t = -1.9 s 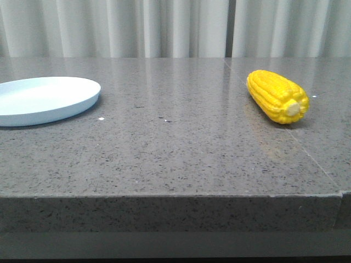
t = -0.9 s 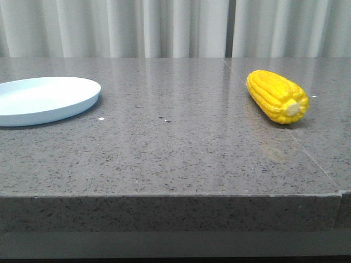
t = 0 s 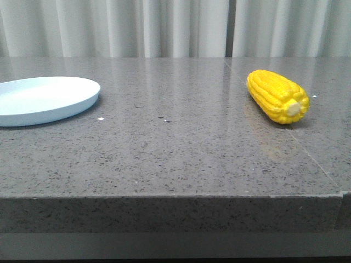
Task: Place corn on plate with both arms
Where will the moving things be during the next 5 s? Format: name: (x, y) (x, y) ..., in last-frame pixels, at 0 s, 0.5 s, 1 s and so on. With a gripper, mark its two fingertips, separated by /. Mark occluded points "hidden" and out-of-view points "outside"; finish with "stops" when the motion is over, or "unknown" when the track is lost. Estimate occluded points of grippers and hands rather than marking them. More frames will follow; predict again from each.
light blue plate: (34, 101) (34, 101) (34, 101) (34, 101) (34, 101) (35, 100) (43, 97) (67, 88) (139, 75) (158, 110) (158, 110)
left gripper: outside outside outside outside outside (5, 110)/(0, 114) outside outside (85, 65)/(77, 67) (106, 97)/(97, 102) outside

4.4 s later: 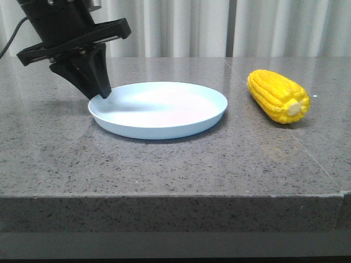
yellow corn cob: (278, 96) (278, 96) (278, 96) (278, 96) (278, 96) (278, 96) (278, 96) (277, 96) (259, 83) (196, 51) (181, 80)
right gripper: outside outside outside outside outside outside (297, 38)/(312, 45) (250, 92)/(301, 97) (242, 81)/(278, 79) (178, 45)/(215, 49) (155, 55)/(200, 66)

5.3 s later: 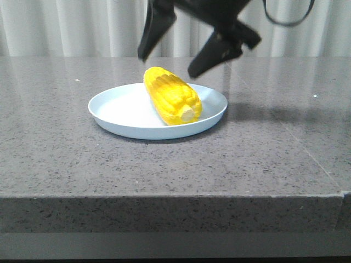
right gripper: (142, 60)/(192, 76) (173, 22)/(185, 26) (295, 4)/(301, 6) outside outside outside outside outside outside outside outside

